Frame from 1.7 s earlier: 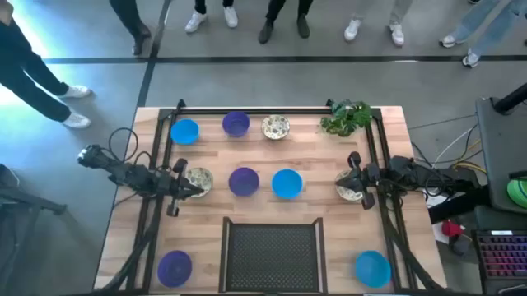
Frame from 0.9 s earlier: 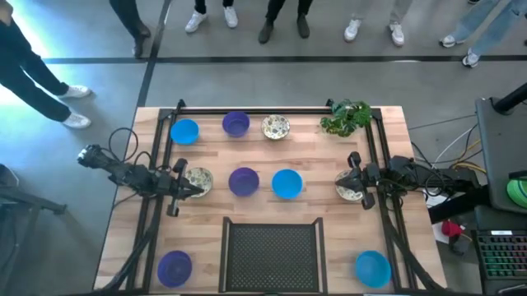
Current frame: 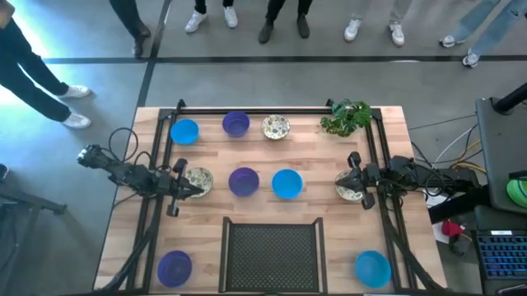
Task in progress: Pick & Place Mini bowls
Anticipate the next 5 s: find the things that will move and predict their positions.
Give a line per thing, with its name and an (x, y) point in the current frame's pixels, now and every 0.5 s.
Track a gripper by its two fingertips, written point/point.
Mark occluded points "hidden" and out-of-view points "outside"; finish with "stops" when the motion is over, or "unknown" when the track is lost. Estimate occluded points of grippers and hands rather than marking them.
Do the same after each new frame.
robot's left gripper: (204, 193)/(204, 193) (204, 193)/(204, 193) (204, 193)/(204, 193) (204, 193)/(204, 193) (204, 193)/(204, 193) (204, 193)/(204, 193) (202, 191)/(202, 191) (203, 185)/(203, 185) (204, 179)/(204, 179) (204, 177)/(204, 177) (205, 174)/(205, 174)
robot's right gripper: (335, 184)/(335, 184) (335, 184)/(335, 184) (335, 178)/(335, 178) (335, 171)/(334, 171) (335, 171)/(334, 171) (335, 162)/(335, 162) (341, 149)/(341, 149) (339, 147)/(339, 147) (336, 159)/(336, 159) (342, 180)/(342, 180) (348, 185)/(348, 185)

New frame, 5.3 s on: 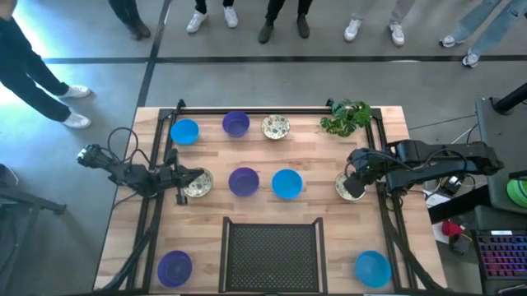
floral patterned bowl: (351, 186) (351, 186) (351, 186) (351, 186) (351, 186) (352, 185) (352, 185) (353, 181) (349, 174) (343, 168) (335, 163)
robot's right gripper: (347, 185)/(348, 185) (344, 184)/(348, 181) (341, 187)/(346, 183) (336, 188)/(341, 184) (335, 190)/(340, 185) (336, 191)/(341, 187) (336, 192)/(341, 187) (339, 190)/(340, 189) (339, 185)/(340, 185) (332, 181)/(332, 181) (324, 175)/(324, 175)

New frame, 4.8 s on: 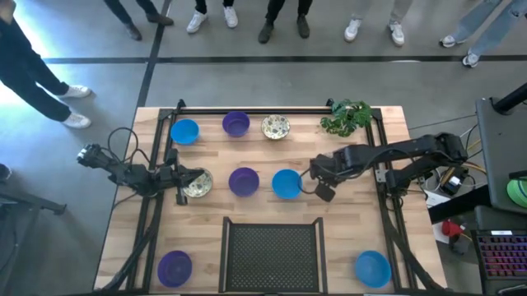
floral patterned bowl: (338, 165) (331, 159) (321, 161) (309, 168) (298, 177) (292, 195) (286, 212) (286, 227) (289, 235) (291, 243) (291, 249)
robot's left gripper: (206, 174)/(206, 174) (206, 174)/(206, 174) (206, 174)/(206, 174) (206, 174)/(206, 174) (206, 175)/(206, 175) (206, 176)/(206, 176) (206, 176)/(206, 176) (206, 178)/(206, 178) (204, 188)/(204, 188) (207, 192)/(207, 192) (214, 203)/(214, 203)
robot's right gripper: (327, 178)/(327, 178) (319, 172)/(319, 171) (313, 168)/(313, 168) (302, 173)/(302, 173) (299, 197)/(299, 197) (292, 214)/(292, 213) (290, 233)/(290, 233) (292, 248)/(292, 247) (294, 260)/(294, 259) (295, 264)/(295, 264) (295, 269)/(295, 268)

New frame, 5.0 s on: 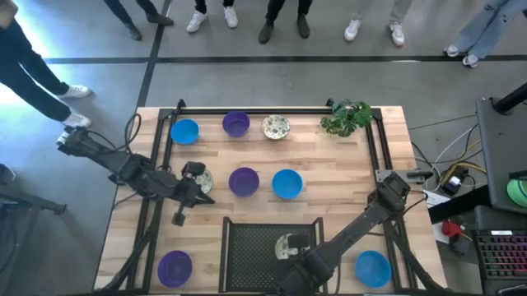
floral patterned bowl: (291, 249) (292, 255) (294, 261) (295, 264) (295, 264) (295, 264) (295, 264) (292, 266) (293, 268) stops
robot's right gripper: (295, 269)/(295, 268) (295, 274)/(295, 274) (297, 282)/(297, 281) (296, 285)/(296, 284) (296, 285)/(296, 285) (296, 285)/(296, 284) (296, 285)/(296, 284) (296, 288)/(296, 282) (296, 289)/(297, 283) (298, 292)/(298, 286) outside/(303, 290)

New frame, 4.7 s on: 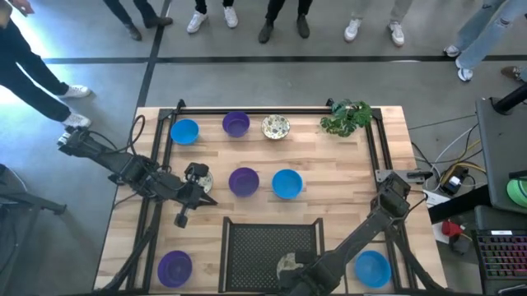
robot's left gripper: (216, 204)/(216, 204) (216, 204)/(216, 204) (216, 204)/(216, 204) (216, 204)/(216, 204) (216, 204)/(216, 204) (216, 204)/(216, 204) (216, 203)/(216, 203) (219, 197)/(219, 197) (221, 172)/(221, 172) (224, 162)/(224, 162) (230, 167)/(230, 167)
robot's right gripper: (299, 292)/(299, 287) (301, 294)/(300, 289) (291, 259)/(291, 257) (290, 243)/(290, 243) (293, 251)/(293, 251) (295, 256)/(295, 255) (287, 235)/(287, 235) (292, 202)/(292, 202) (291, 183)/(291, 182) (289, 171)/(289, 171) (287, 164)/(287, 164)

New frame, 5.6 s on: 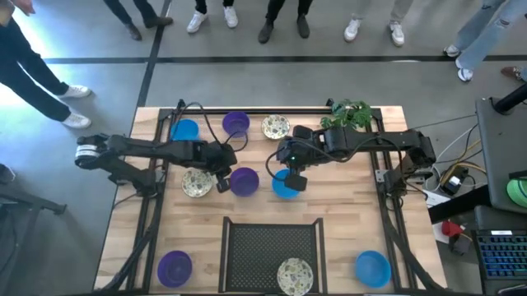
purple bowl: (244, 182) (244, 182) (244, 182) (243, 182) (241, 182) (244, 180) (246, 192) (245, 213) (248, 225) (250, 241) (252, 258)
robot's left gripper: (230, 170)/(231, 171) (232, 169)/(234, 173) (234, 170)/(236, 174) (236, 172)/(236, 173) (237, 168)/(237, 168) (240, 166)/(240, 166) (243, 177)/(243, 177) (242, 197)/(242, 197) (249, 206)/(249, 206) (252, 228)/(252, 228) (256, 239)/(256, 239)
robot's right gripper: (286, 161)/(286, 161) (286, 161)/(286, 161) (285, 161)/(285, 161) (285, 161)/(285, 161) (285, 161)/(285, 161) (284, 159)/(284, 159) (286, 174)/(286, 174) (286, 195)/(286, 195) (288, 201)/(288, 201) (292, 216)/(292, 216) (291, 224)/(291, 224)

